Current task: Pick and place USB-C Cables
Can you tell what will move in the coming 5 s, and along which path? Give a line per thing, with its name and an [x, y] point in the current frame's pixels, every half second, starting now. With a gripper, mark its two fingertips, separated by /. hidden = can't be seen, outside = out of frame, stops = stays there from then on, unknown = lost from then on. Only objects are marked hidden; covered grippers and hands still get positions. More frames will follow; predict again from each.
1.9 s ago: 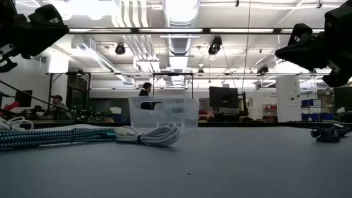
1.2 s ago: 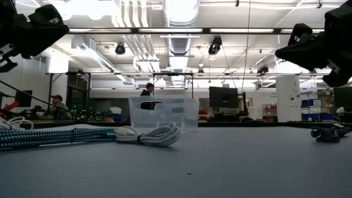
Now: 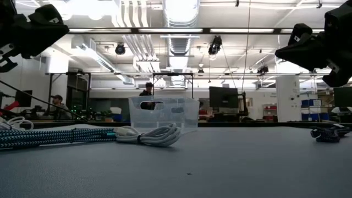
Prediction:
robot's left gripper: [64, 34]/[64, 34] [64, 34]/[64, 34] [64, 34]/[64, 34] [64, 34]/[64, 34] [64, 34]/[64, 34] [64, 34]/[64, 34] [66, 31]/[66, 31] [66, 11]/[66, 11] outside outside outside
robot's right gripper: [276, 65]/[276, 65] [276, 65]/[276, 65] [276, 65]/[276, 65] [276, 65]/[276, 65] [276, 65]/[276, 65] [276, 65]/[276, 65] [273, 63]/[273, 63] [272, 64]/[272, 64] [277, 28]/[277, 28] [279, 22]/[279, 22] [272, 22]/[272, 22]

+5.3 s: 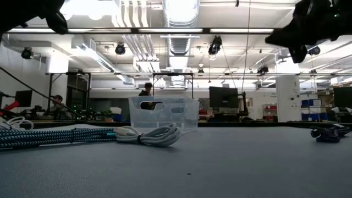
dark braided cable bundle: [329, 134] [329, 134] [329, 134] [329, 134] [329, 134] [329, 134] [329, 134] [329, 134] [324, 130] [317, 124] [310, 118]
robot's right gripper: [263, 53]/[263, 53] [278, 80]/[278, 80] [282, 85]/[282, 85] [282, 88]/[282, 88] [304, 109]/[304, 109] [309, 127]/[305, 127] [320, 136]/[300, 133] [328, 156]/[305, 151] [323, 157]/[308, 154] [316, 157]/[314, 156] [291, 133]/[290, 133]

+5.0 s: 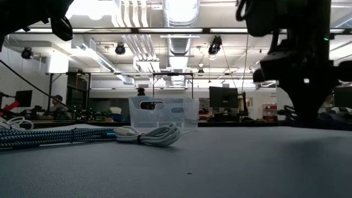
dark braided cable bundle: [310, 118] [264, 84] [226, 67] [197, 61] [173, 54] [161, 60] [161, 73] [162, 88] [165, 97] [166, 101] [166, 106]
robot's right gripper: [291, 133]/[290, 133] [248, 90]/[247, 90] [218, 71]/[218, 71] [187, 61]/[187, 60] [166, 47]/[166, 47] [156, 56]/[156, 56] [153, 68]/[153, 68] [154, 83]/[154, 83] [156, 94]/[156, 94] [157, 99]/[157, 99] [157, 103]/[157, 102]

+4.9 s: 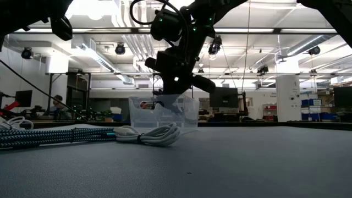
dark braided cable bundle: [166, 104] [167, 114] [167, 117] [165, 124] stops
robot's left gripper: outside outside outside outside outside outside [94, 14]/[94, 14] [104, 40]/[104, 40] [115, 32]/[115, 32] [122, 40]/[122, 40] [98, 72]/[98, 72]
robot's right gripper: [157, 101]/[157, 101] [156, 114]/[156, 114] [156, 118]/[156, 117] [158, 118]/[154, 116] [158, 97]/[154, 94] [165, 44]/[165, 44] [180, 43]/[180, 43] [204, 41]/[204, 41] [233, 31]/[233, 31] [252, 16]/[252, 16] [258, 11]/[258, 11]

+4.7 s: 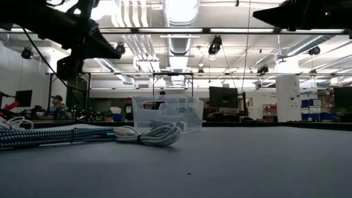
white coiled cable: [12, 125] [12, 125] [12, 125] [12, 125] [12, 125] [12, 125] [12, 125] [13, 124] [20, 114] [59, 90] [94, 65]
robot's left gripper: [119, 54]/[119, 54] [69, 86]/[69, 86] outside [4, 121]/[6, 121] outside/[4, 130] outside/[1, 136] outside outside [12, 121]/[13, 122] [64, 96]/[65, 96] [99, 68]/[100, 68]
robot's right gripper: [257, 12]/[257, 12] [257, 11]/[257, 11] [257, 13]/[257, 13] [257, 14]/[257, 14] [257, 15]/[257, 15] [256, 17]/[256, 17] [256, 18]/[256, 18] [256, 19]/[256, 19] [256, 19]/[256, 19] [263, 13]/[263, 13] [275, 9]/[275, 9]

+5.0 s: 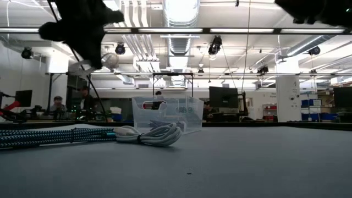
white coiled cable: [94, 65] [137, 37] [167, 29] [177, 51] [176, 73] [168, 92] [166, 99] [169, 101] [167, 104] [165, 106] [166, 107]
robot's left gripper: [99, 68]/[100, 68] [147, 32]/[147, 32] [167, 25]/[168, 24] [180, 56]/[180, 56] [178, 73]/[179, 73] [170, 96]/[170, 96] [168, 100]/[168, 100] [171, 102]/[172, 102] [169, 104]/[170, 104] [167, 110]/[168, 109] [169, 109]/[171, 109]

